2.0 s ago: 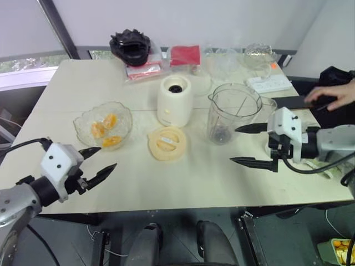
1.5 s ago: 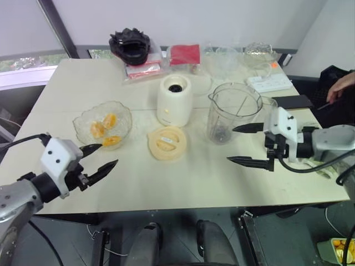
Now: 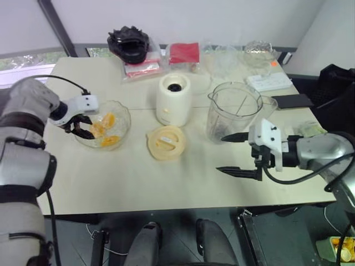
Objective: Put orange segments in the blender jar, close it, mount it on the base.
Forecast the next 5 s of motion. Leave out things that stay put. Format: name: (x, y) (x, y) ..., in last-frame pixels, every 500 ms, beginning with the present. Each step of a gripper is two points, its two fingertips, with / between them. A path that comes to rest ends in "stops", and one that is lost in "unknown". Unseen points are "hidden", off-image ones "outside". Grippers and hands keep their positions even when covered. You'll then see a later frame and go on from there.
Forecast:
peeled orange segment: (112, 141) (112, 141) (112, 142) (112, 143) (113, 143) (117, 141) (121, 137) (124, 135) (123, 135) (112, 112) (133, 64)
left gripper: (93, 124)/(95, 138) (103, 129)/(104, 144) (109, 134)/(109, 146) (110, 139)/(112, 149) (111, 139)/(113, 149) (114, 138)/(116, 148) (120, 135)/(121, 145) (124, 134)/(126, 141) (123, 134)/(125, 139) (115, 111)/(117, 117) (139, 64)/(142, 71)
right gripper: (216, 168)/(220, 139) (217, 166)/(223, 138) (217, 165)/(224, 137) (216, 164)/(226, 136) (216, 161)/(227, 132) (214, 158)/(225, 130) (212, 158)/(223, 130) (212, 155)/(221, 126) (211, 155)/(221, 127) (210, 155)/(219, 128) (209, 158)/(222, 132)

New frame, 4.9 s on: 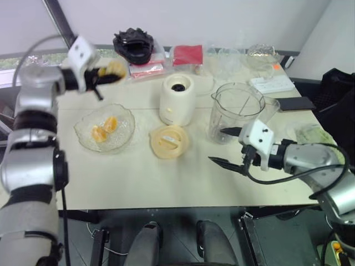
peeled orange segment: (113, 71) (215, 34) (228, 76) (222, 128) (220, 134) stops
left gripper: (119, 71)/(122, 78) (221, 37)/(224, 44) (232, 75)/(236, 83) (237, 87)/(244, 103) (234, 59)/(246, 75) (173, 87)/(180, 110) (177, 122)/(187, 145) (177, 126)/(187, 149) (177, 126)/(186, 149) stops
right gripper: (208, 157)/(220, 131) (212, 161)/(231, 139) (225, 167)/(249, 149) (234, 170)/(262, 154) (242, 167)/(271, 152) (273, 162)/(308, 157) (291, 155)/(321, 150) (303, 150)/(329, 148) (306, 148)/(329, 146) (307, 145)/(325, 144) (310, 143)/(320, 141)

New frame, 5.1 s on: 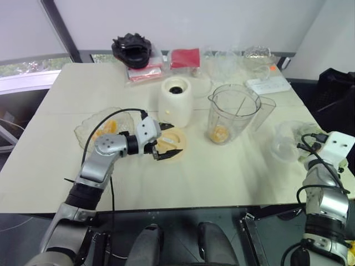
translucent plastic measuring cup: (293, 141) (291, 137) (318, 90) (303, 68) (291, 73) (289, 75) (297, 82) (308, 102) (296, 127) (289, 135) (283, 138)
right gripper: (311, 142)/(318, 141) (312, 136)/(319, 135) (343, 86)/(349, 85) (331, 64)/(337, 63) (318, 67)/(323, 64) (313, 72)/(318, 68) (324, 79)/(329, 76) (331, 108)/(337, 108) (316, 134)/(322, 135) (306, 141)/(314, 143) (298, 146)/(310, 149)

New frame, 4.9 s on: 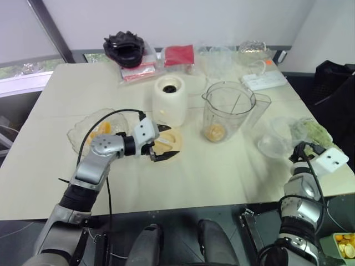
pale yellow blender lid: (168, 143) (168, 143) (168, 143) (169, 143) (170, 144) (173, 140) (179, 123) (176, 110) (177, 107) (178, 105) (177, 104)
left gripper: (171, 128)/(180, 151) (172, 125)/(181, 148) (165, 124)/(166, 145) (167, 129)/(168, 145) (169, 138)/(170, 144) (172, 133)/(172, 139) (177, 116)/(180, 124) (173, 105)/(176, 113) (174, 102)/(177, 110) (175, 100)/(178, 109) (173, 99)/(176, 107)
right gripper: (300, 144)/(309, 146) (288, 157)/(312, 162) (271, 157)/(296, 154) (256, 151)/(280, 145) (245, 146)/(269, 139) (247, 143)/(272, 137) (252, 133)/(278, 131) (251, 124)/(278, 123) (253, 119)/(276, 117) (254, 114)/(273, 112) (256, 109)/(268, 108)

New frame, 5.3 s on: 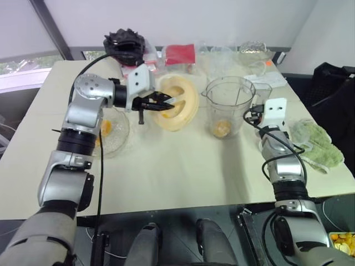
peeled orange segment: (221, 129) (206, 139) (192, 156) (191, 160) (192, 161) (192, 161) (192, 161) (192, 161) (191, 161) (190, 160) (194, 154)
pale yellow blender lid: (176, 103) (164, 72) (175, 81) (188, 100) (200, 119) (204, 128) (202, 127) (201, 127) (197, 125) (194, 125) (197, 119)
clear blender jar: (230, 107) (218, 116) (200, 133) (198, 138) (200, 139) (201, 140) (200, 140) (200, 140) (198, 138) (196, 137) (199, 132)
left gripper: (172, 98)/(175, 106) (158, 64)/(162, 75) (171, 72)/(173, 84) (187, 92)/(187, 102) (201, 112)/(199, 121) (206, 121)/(203, 129) (203, 120)/(202, 128) (200, 119)/(201, 127) (197, 117)/(199, 126) (199, 95)/(206, 108) (185, 82)/(197, 100)
right gripper: (257, 106)/(265, 105) (246, 120)/(253, 119) (226, 132)/(234, 131) (224, 137)/(232, 136) (226, 141)/(234, 139) (226, 142)/(235, 141) (225, 140)/(233, 139) (223, 138)/(232, 138) (221, 135)/(230, 135) (219, 133)/(228, 132) (223, 127)/(232, 126)

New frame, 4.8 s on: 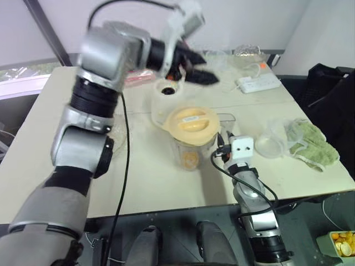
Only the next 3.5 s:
peeled orange segment: (190, 160) (199, 146) (197, 123) (182, 103) (167, 83) (161, 81) (164, 83) (165, 83)
pale yellow blender lid: (192, 126) (204, 110) (201, 79) (180, 52) (159, 24) (153, 23) (160, 26) (164, 27)
clear blender jar: (195, 137) (205, 124) (203, 98) (184, 76) (166, 53) (160, 52) (166, 55) (168, 55)
left gripper: (206, 62)/(219, 81) (152, 111)/(165, 129) (141, 135)/(156, 151) (142, 135)/(159, 149) (143, 134)/(161, 148) (141, 133)/(159, 147) (141, 130)/(160, 143) (144, 128)/(162, 141)
right gripper: (218, 132)/(227, 131) (230, 120)/(239, 119) (229, 92)/(237, 91) (212, 63)/(220, 62) (195, 35)/(203, 33) (189, 35)/(197, 33) (192, 46)/(208, 43) (196, 85)/(221, 78)

